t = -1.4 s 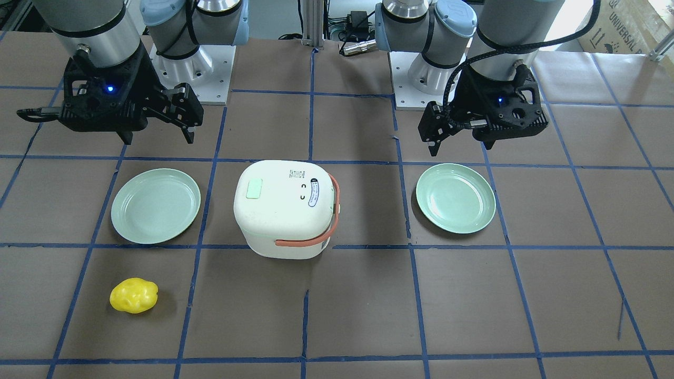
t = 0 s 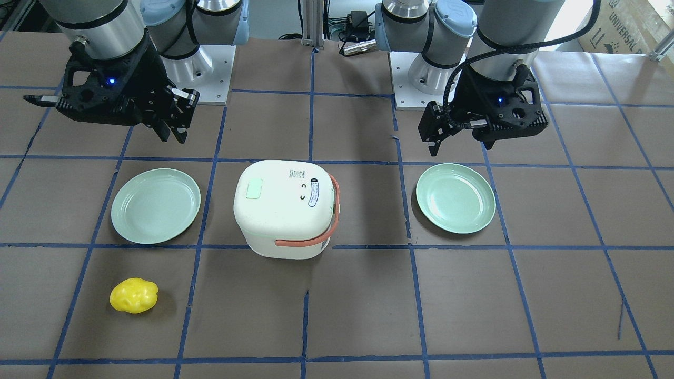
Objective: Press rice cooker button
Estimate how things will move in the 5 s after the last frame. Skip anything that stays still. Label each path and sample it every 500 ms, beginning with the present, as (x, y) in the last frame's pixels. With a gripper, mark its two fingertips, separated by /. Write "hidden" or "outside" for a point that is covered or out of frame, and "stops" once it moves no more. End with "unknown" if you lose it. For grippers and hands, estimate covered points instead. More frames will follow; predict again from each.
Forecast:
robot's right gripper: (185, 138)/(164, 137) (199, 130)/(196, 130) (232, 144)/(231, 144) (243, 167)/(242, 167) (252, 186)/(251, 186) (253, 188)/(253, 188) stops

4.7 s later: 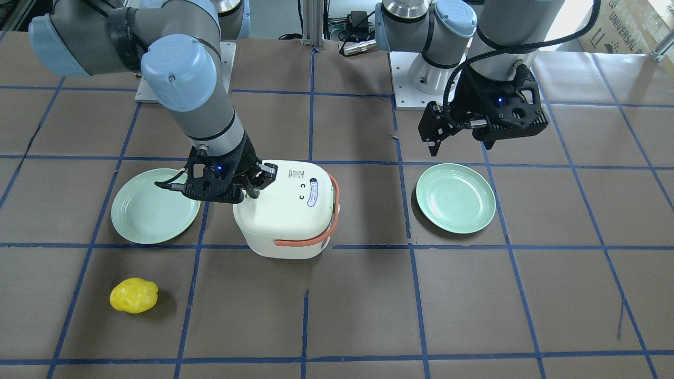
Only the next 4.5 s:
white rice cooker lid: (284, 197) (284, 195) (286, 191) (308, 182) (325, 174) stops
robot's right gripper: (255, 192)/(254, 192) (254, 190)/(254, 190) (248, 177)/(247, 177) (215, 161)/(207, 161) (181, 143)/(140, 143) (174, 122)/(114, 122) (176, 130)/(117, 129) (176, 133)/(116, 133) stops

